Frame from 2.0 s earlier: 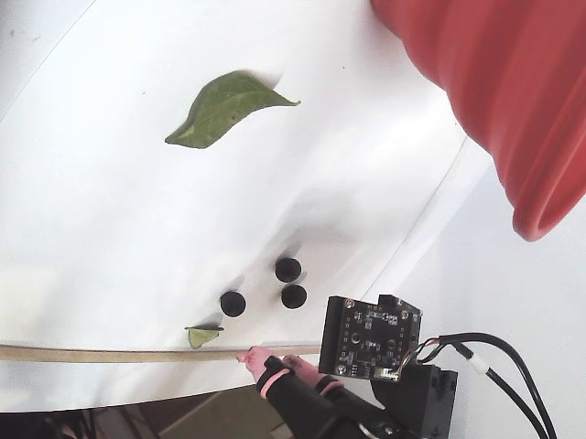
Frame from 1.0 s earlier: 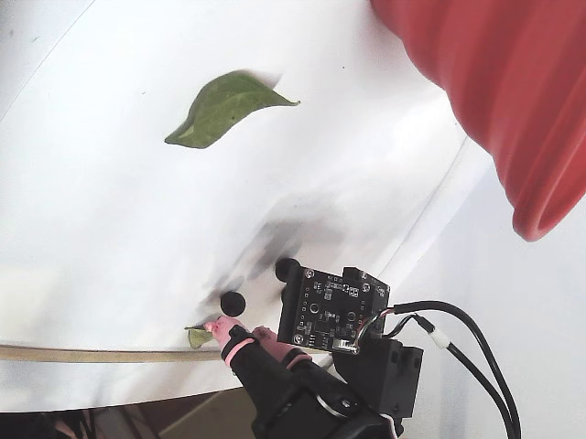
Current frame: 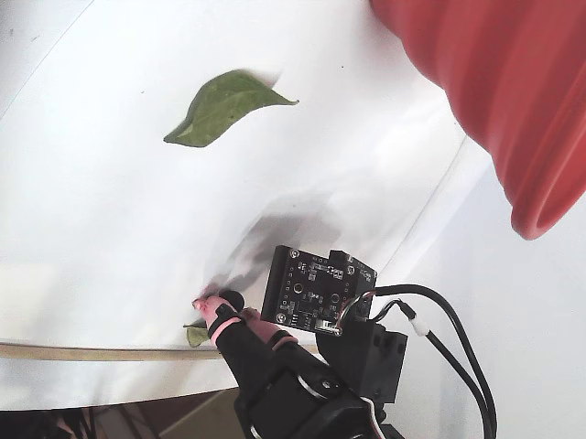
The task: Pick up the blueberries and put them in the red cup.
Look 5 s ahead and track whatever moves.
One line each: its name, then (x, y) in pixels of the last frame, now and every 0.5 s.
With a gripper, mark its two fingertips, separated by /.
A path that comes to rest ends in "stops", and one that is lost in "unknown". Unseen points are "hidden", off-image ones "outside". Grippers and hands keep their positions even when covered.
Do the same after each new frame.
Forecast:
dark blueberry: (233, 304) (232, 303) (230, 303) (224, 299) (223, 282) (236, 265) stops
pink-tipped gripper: (201, 302)/(244, 313) (201, 301)/(242, 312) (201, 301)/(241, 309) (192, 297)/(234, 304) (180, 290)/(228, 296) (190, 285)/(238, 290) (202, 282)/(250, 287) (210, 279)/(258, 284) (219, 277)/(266, 282) (208, 276)/(254, 281) (202, 269)/(247, 276)

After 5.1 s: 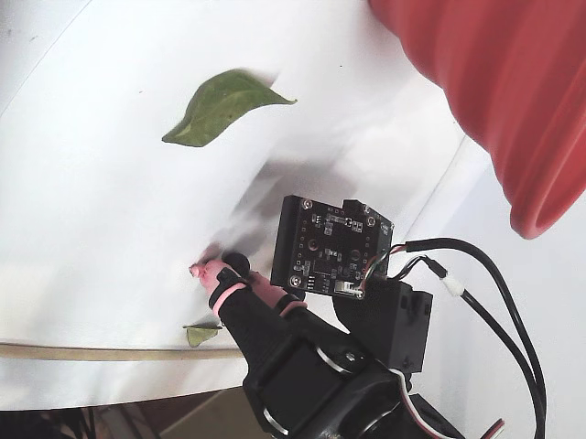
dark blueberry: (235, 265) (235, 265) (235, 265) (262, 273) (262, 316) (274, 348) (288, 365) (321, 362) (373, 348) (445, 321) (517, 293)
pink-tipped gripper: (201, 268)/(246, 274) (201, 267)/(244, 273) (203, 268)/(244, 273) (229, 278)/(272, 281) (229, 323)/(272, 324) (242, 357)/(286, 353) (255, 375)/(303, 369) (287, 372)/(337, 366) (339, 358)/(389, 354) (414, 330)/(460, 330) (489, 301)/(531, 307)

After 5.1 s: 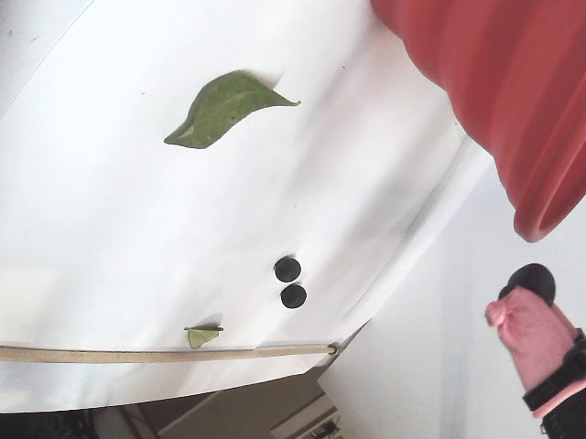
pink-tipped gripper: (504, 295)/(546, 302) (543, 253)/(571, 262) (553, 238)/(576, 244) (527, 288)/(552, 284) (481, 363)/(505, 352) (390, 422)/(422, 412) (346, 412)/(381, 404) (299, 396)/(338, 388) (293, 366)/(333, 360) (288, 336)/(328, 333) (282, 305)/(323, 305)

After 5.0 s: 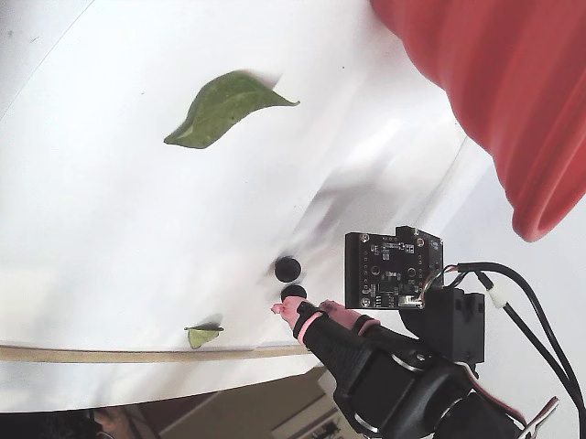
dark blueberry: (287, 270) (287, 270) (287, 270) (287, 269) (287, 269) (285, 269) (283, 269) (279, 268) (275, 267) (267, 274) (258, 287)
pink-tipped gripper: (282, 305)/(323, 305) (280, 282)/(322, 287) (272, 278)/(316, 283) (264, 275)/(306, 281) (255, 272)/(297, 278) (255, 272)/(296, 276) (253, 272)/(294, 275) (249, 272)/(290, 274) (244, 272)/(286, 273) (237, 282)/(279, 280) (227, 298)/(271, 292)

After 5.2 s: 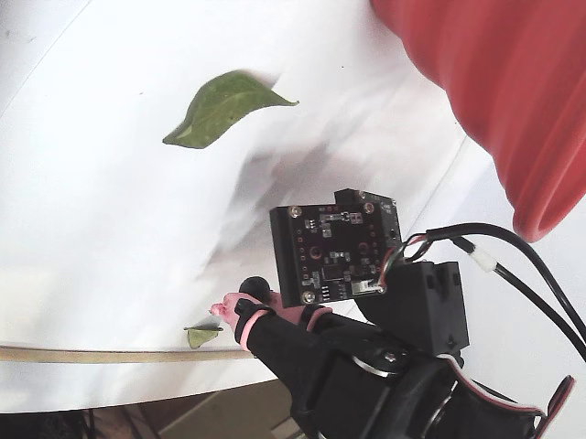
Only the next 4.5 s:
dark blueberry: (255, 292) (266, 319) (277, 346) (303, 356) (339, 354) (374, 352) (436, 312) (465, 294) (519, 283) hidden
pink-tipped gripper: (223, 305)/(267, 296) (233, 333)/(281, 321) (243, 361)/(294, 347) (268, 372)/(321, 356) (302, 371)/(356, 354) (336, 370)/(391, 352) (400, 329)/(455, 315) (427, 313)/(485, 299) (482, 301)/(538, 288) (563, 250)/(579, 246)

